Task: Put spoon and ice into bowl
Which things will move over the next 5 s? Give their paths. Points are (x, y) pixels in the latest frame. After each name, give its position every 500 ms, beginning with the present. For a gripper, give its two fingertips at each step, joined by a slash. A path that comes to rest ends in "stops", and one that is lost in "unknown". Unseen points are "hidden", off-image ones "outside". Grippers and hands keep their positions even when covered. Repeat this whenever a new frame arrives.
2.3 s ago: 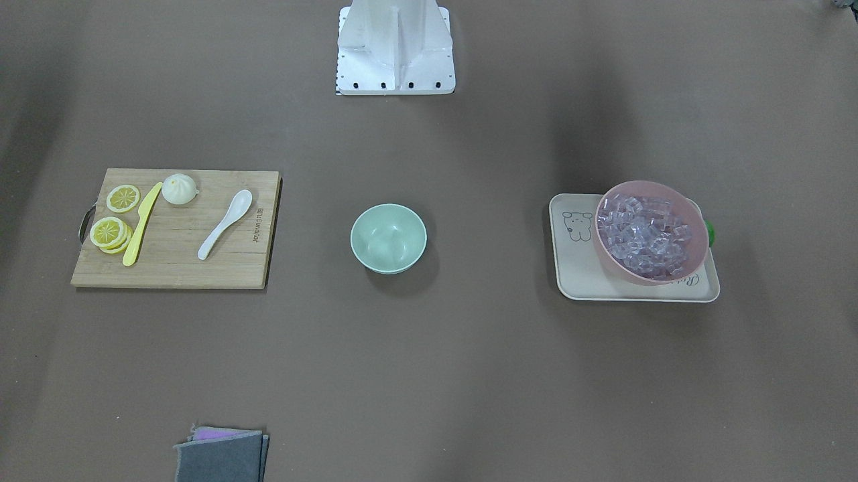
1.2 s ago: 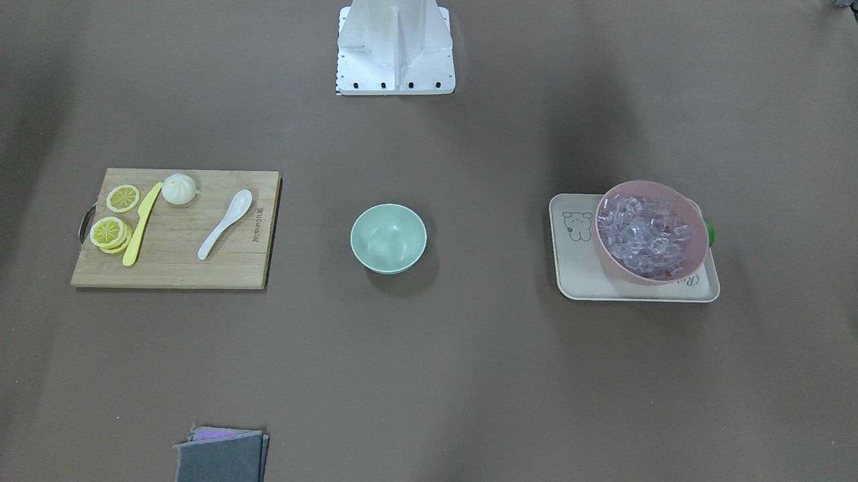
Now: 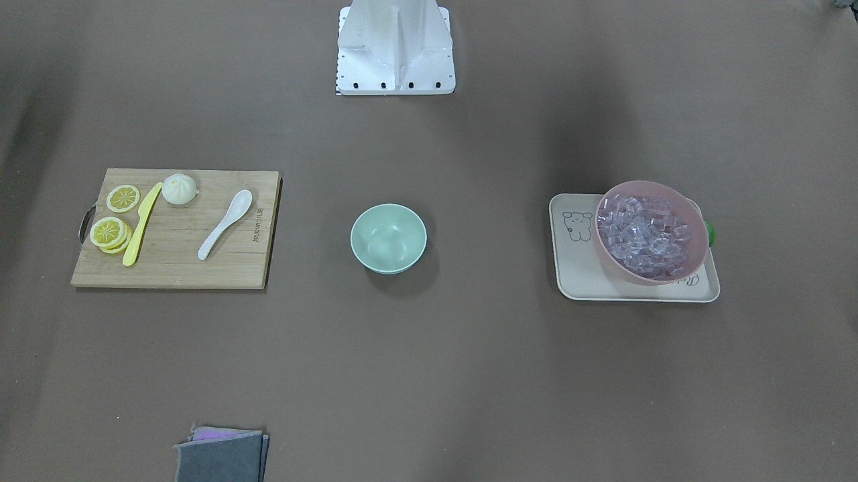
white ceramic spoon: (228, 221) (228, 221) (228, 221) (228, 221) (228, 221) (228, 221) (228, 221) (228, 221) (228, 221) (238, 223) (298, 233)
robot's left gripper: outside outside outside/(839, 131) (822, 154)/(779, 158) (770, 175)/(726, 182) (737, 197)/(692, 208) (730, 201)/(685, 213) stops
robot's right gripper: outside outside outside outside (111, 187)/(65, 186) (194, 214)/(156, 211) (227, 224)/(195, 220) (236, 226)/(210, 222) (233, 224)/(226, 223) (236, 226)/(233, 225) (307, 229)/(304, 229)

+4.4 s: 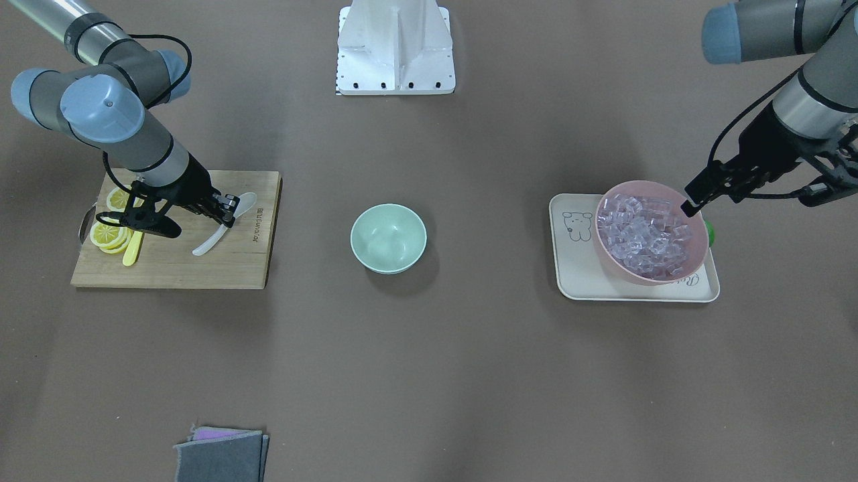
white ceramic spoon: (228, 221) (288, 231) (348, 241) (379, 248) stops
clear ice cube: (626, 233) (626, 233) (626, 233) (626, 233) (626, 233) (626, 233) (626, 233) (626, 233) (618, 231) (603, 227) (589, 223)
robot's left gripper: (731, 200)/(687, 213) (729, 201)/(685, 213) (728, 202)/(684, 214) (723, 200)/(680, 213) (701, 212)/(657, 225) (676, 218)/(634, 229) (659, 221)/(621, 230) (657, 223)/(625, 230) (657, 226)/(627, 233) (652, 229)/(633, 233) (629, 222)/(615, 225)
robot's right gripper: (233, 224)/(230, 224) (291, 229)/(288, 228) (371, 243)/(368, 242) (385, 250)/(370, 244) (389, 231)/(346, 217) (326, 220)/(283, 209) (294, 224)/(252, 211) (254, 226)/(212, 215) (241, 226)/(198, 215) (223, 227)/(181, 215) (190, 224)/(149, 212)

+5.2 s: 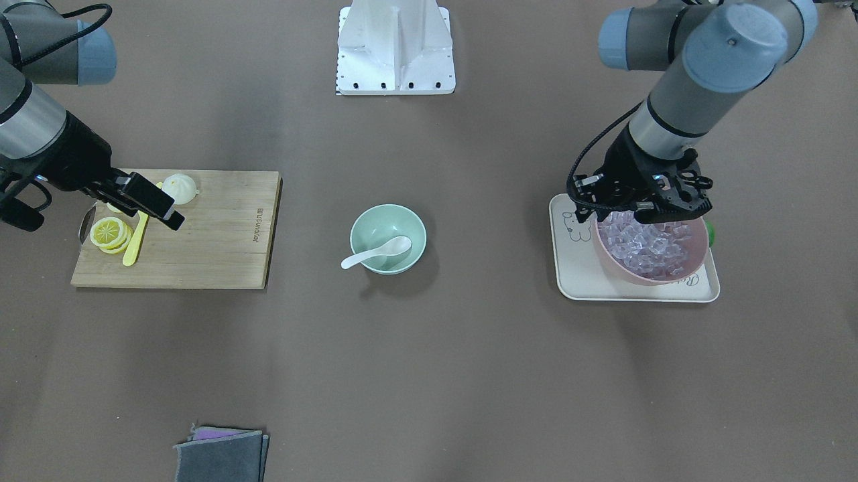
clear ice cube: (582, 221) (466, 225) (425, 226) (393, 226) stops
robot's left gripper: (594, 218)/(578, 219) (483, 221)/(467, 221) (406, 234)/(387, 234) (463, 227)/(415, 225) (614, 214)/(562, 208) (820, 198)/(758, 187) outside outside outside stops
robot's right gripper: (180, 225)/(139, 213) (154, 227)/(112, 217) (149, 228)/(108, 217) (138, 225)/(97, 215) (58, 223)/(9, 219) outside outside outside stops

